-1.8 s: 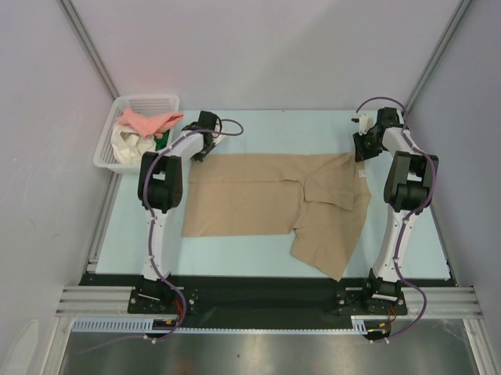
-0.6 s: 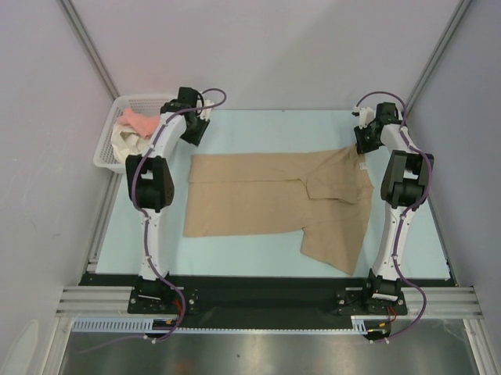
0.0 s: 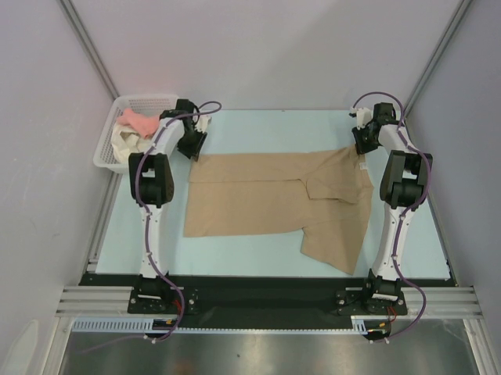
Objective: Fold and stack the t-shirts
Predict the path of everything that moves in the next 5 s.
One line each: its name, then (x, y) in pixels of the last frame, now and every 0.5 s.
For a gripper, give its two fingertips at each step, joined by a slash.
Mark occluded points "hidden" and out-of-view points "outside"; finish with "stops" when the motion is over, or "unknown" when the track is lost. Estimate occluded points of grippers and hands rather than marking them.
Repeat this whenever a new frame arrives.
tan t-shirt: (287, 201) (287, 198) (287, 195) (286, 190) (286, 187) stops
robot's left gripper: (192, 159)/(198, 161) (196, 160)/(196, 160) (196, 155)/(196, 155) (196, 146)/(196, 146) (194, 120)/(208, 127) (190, 153)/(210, 164) (192, 167)/(211, 176) (184, 179)/(202, 186) (186, 199)/(197, 203) (184, 209)/(194, 212) (183, 214)/(190, 216)
robot's right gripper: (359, 153)/(361, 152) (360, 152)/(360, 152) (360, 149)/(360, 149) (361, 142)/(361, 142) (364, 139)/(376, 134) (344, 220)/(349, 206) (350, 257)/(348, 240) (346, 255)/(345, 249) (345, 251)/(345, 251) stops

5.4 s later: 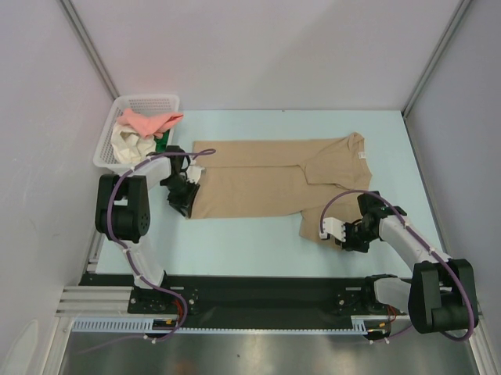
tan t-shirt: (286, 186) (285, 183) (281, 176) (280, 170) (280, 167) stops
robot's left gripper: (187, 215)/(190, 216) (190, 209)/(190, 209) (190, 195)/(190, 195) (189, 187)/(189, 187) (190, 174)/(190, 174) (190, 165)/(190, 165) (176, 161)/(195, 169) (198, 161)/(214, 171) (197, 173)/(212, 182) (196, 177)/(211, 186) (194, 179)/(209, 188)
robot's right gripper: (346, 248)/(346, 248) (345, 224)/(345, 224) (350, 186)/(350, 186) (354, 164)/(354, 164) (352, 143)/(352, 143) (348, 132)/(348, 132) (348, 131)/(357, 124) (321, 137)/(328, 130) (310, 151)/(316, 146) (310, 156)/(316, 151) (308, 153)/(313, 148)

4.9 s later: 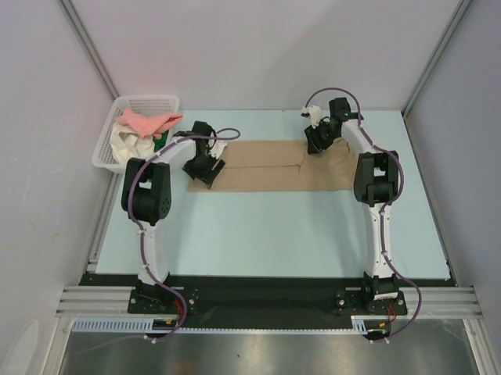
robot's left gripper: (195, 179)/(209, 188) (193, 156)/(211, 171) (196, 167)/(208, 186) (189, 163)/(202, 179) (189, 162)/(203, 176) (189, 162)/(203, 176) (188, 162)/(202, 176) (191, 156)/(204, 173) (190, 175)/(196, 189) (194, 183)/(199, 196) (196, 188)/(196, 190)
robot's right gripper: (308, 153)/(313, 149) (313, 142)/(320, 136) (362, 145)/(371, 142) (359, 177)/(366, 175) (361, 184)/(368, 183) (363, 185)/(363, 185) (370, 188)/(373, 187) (376, 165)/(381, 163) (363, 166)/(369, 164) stops

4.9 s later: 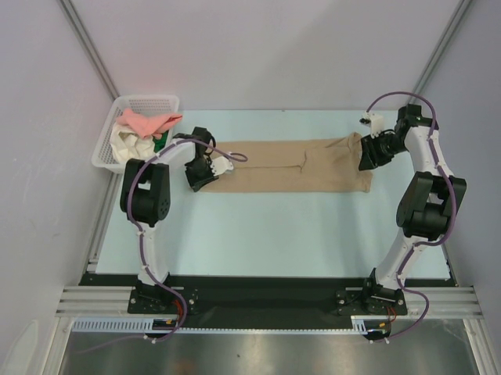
tan t-shirt: (279, 166) (279, 170) (277, 173) (276, 177) (275, 177) (274, 176) (270, 178) (267, 183) (269, 187) (274, 190) (279, 193)
robot's left gripper: (196, 187)/(197, 191) (194, 197)/(194, 197) (195, 213)/(195, 213) (195, 223)/(195, 223) (195, 224)/(195, 224) (205, 230)/(205, 230) (226, 243)/(226, 243) (248, 257)/(248, 257) (264, 263)/(264, 263) (284, 263)/(284, 263) (298, 259)/(296, 273)
robot's right gripper: (359, 169)/(365, 166) (361, 149)/(367, 147) (346, 155)/(352, 153) (347, 157)/(352, 155) (344, 152)/(348, 150) (341, 139)/(341, 139) (328, 125)/(328, 125) (303, 115)/(303, 115) (295, 119)/(299, 116) (306, 104)/(320, 98) (324, 81)/(340, 75)

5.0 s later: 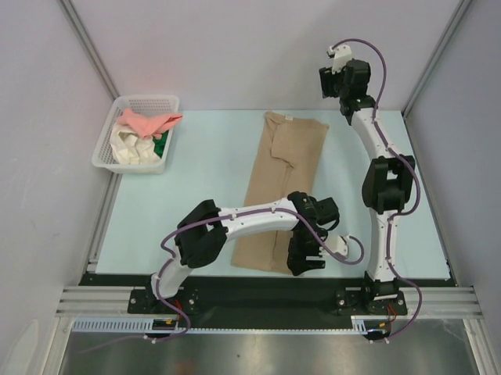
robot's left gripper: (300, 256)/(297, 275) (268, 193)/(279, 208) (225, 216)/(240, 222) (220, 220)/(235, 225) (219, 221)/(233, 226) (218, 220)/(233, 226) (215, 213)/(233, 220) (221, 212)/(237, 214) (222, 242)/(237, 240) (230, 250)/(242, 249) (238, 254)/(247, 254)
robot's right gripper: (324, 84)/(341, 79) (327, 164)/(342, 163) (333, 173)/(344, 179) (323, 141)/(334, 145) (321, 140)/(325, 141) (318, 135)/(319, 135) (317, 127)/(325, 129) (318, 173)/(326, 178) (311, 239)/(318, 244) (306, 258)/(314, 262) (305, 260)/(311, 263)

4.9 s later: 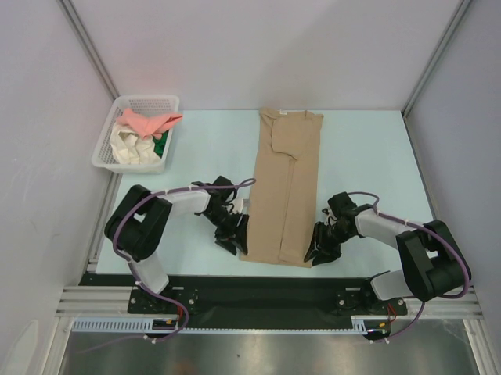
tan t-shirt: (283, 188) (284, 184) (285, 174) (285, 168) (286, 164) (287, 160) stops
robot's left gripper: (237, 254)/(247, 253) (243, 255)/(243, 255) (245, 225)/(245, 225) (247, 202)/(247, 202) (254, 182)/(254, 182) (257, 170)/(257, 170) (237, 175)/(253, 180) (238, 208)/(253, 205) (243, 206)/(254, 203) (246, 204)/(256, 202) (251, 205)/(255, 204)
robot's right gripper: (305, 260)/(311, 263) (308, 261)/(308, 261) (312, 235)/(312, 235) (318, 211)/(318, 211) (320, 185)/(320, 185) (318, 172)/(318, 172) (318, 172)/(330, 176) (312, 207)/(322, 212) (310, 205)/(319, 210) stops

